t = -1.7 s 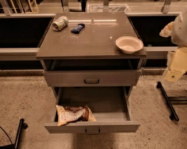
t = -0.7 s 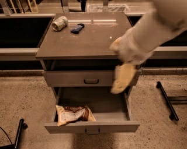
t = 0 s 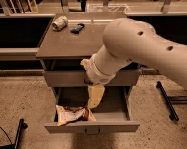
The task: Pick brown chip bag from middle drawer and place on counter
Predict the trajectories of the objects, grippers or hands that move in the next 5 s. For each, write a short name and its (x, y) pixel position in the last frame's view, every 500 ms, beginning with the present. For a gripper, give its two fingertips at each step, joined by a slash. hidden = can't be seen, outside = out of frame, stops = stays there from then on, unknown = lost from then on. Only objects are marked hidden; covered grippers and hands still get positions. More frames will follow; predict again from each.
robot gripper with yellow fingers: (91, 107)/(81, 63) (80, 113)/(70, 74) (73, 118)/(64, 83) (69, 122)/(63, 89) (70, 123)/(65, 91) (72, 124)/(69, 99) (73, 124)/(70, 105) (72, 119)/(71, 110) (71, 115)/(71, 111) (70, 115)/(70, 111) (69, 114)/(69, 111)

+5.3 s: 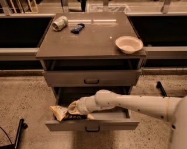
brown chip bag: (71, 113) (71, 108) (77, 98) (83, 81) (88, 66) (87, 55) (87, 48) (88, 45) (89, 42) (93, 41) (93, 37)
robot gripper with yellow fingers: (69, 112)/(69, 109) (72, 104)/(72, 101) (78, 93)/(77, 90) (85, 72)/(84, 69) (88, 54)/(87, 52) (88, 43)/(87, 40) (88, 33)/(86, 30) (90, 30)/(88, 28) (91, 28)/(90, 25) (96, 28)/(94, 25) (95, 23)/(94, 21)

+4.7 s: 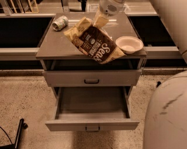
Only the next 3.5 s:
brown chip bag: (93, 41) (93, 36) (95, 26) (97, 18) (89, 21) (88, 27) (87, 31) (87, 32)
robot gripper with yellow fingers: (96, 28)/(94, 25) (95, 21)/(94, 18) (98, 12)/(96, 10) (100, 4)/(98, 2) (92, 4)/(91, 2) (85, 16)/(84, 14) (82, 23)/(81, 17) (82, 26)/(81, 16)

